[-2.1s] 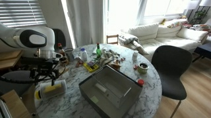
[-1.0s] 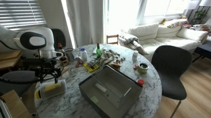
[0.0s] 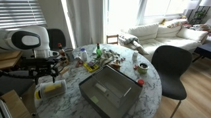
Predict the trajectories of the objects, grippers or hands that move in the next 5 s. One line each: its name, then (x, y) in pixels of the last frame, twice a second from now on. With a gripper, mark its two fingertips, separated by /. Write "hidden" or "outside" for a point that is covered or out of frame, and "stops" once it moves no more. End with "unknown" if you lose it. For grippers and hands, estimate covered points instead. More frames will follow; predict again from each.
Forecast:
clear plastic tub: (53, 89) (54, 89) (57, 88) (62, 87) (66, 86) (68, 84) (63, 82) (62, 83) (61, 85) stops
bottle with yellow cap: (50, 90) (51, 90) (53, 89) (59, 87) (64, 85) (66, 83) (62, 80) (61, 81) (60, 83) stops
gripper: (54, 82)/(38, 84) (54, 83)/(38, 85) (60, 81)/(46, 83) (64, 81)/(54, 84) (67, 79)/(63, 80) (70, 77)/(68, 77) (69, 73)/(68, 73) (72, 70)/(70, 70) (73, 73)/(67, 71) (76, 73)/(64, 71) (75, 74)/(66, 74)

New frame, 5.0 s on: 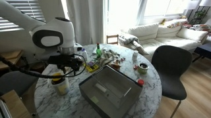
clear plastic tub: (61, 85) (61, 82) (61, 82) (65, 75) (69, 68) (72, 63) (87, 59) (97, 63) (103, 71) (106, 74) (107, 76)
bottle with yellow cap: (60, 83) (60, 81) (59, 80) (63, 74) (67, 67) (71, 62) (86, 57) (95, 61) (102, 69) (105, 72) (106, 74)
gripper: (75, 74)/(66, 74) (71, 77)/(67, 76) (71, 79)/(66, 78) (70, 78)/(70, 77) (74, 67)/(73, 67) (78, 62)/(77, 62) (90, 59)/(89, 58) (99, 64)/(99, 63) (104, 73)/(104, 73) (105, 77)/(105, 76) (106, 78)/(105, 75)

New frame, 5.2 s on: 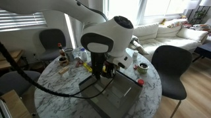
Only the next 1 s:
gripper: (108, 78)/(106, 72) (114, 70)/(108, 59) (109, 54)/(98, 46)

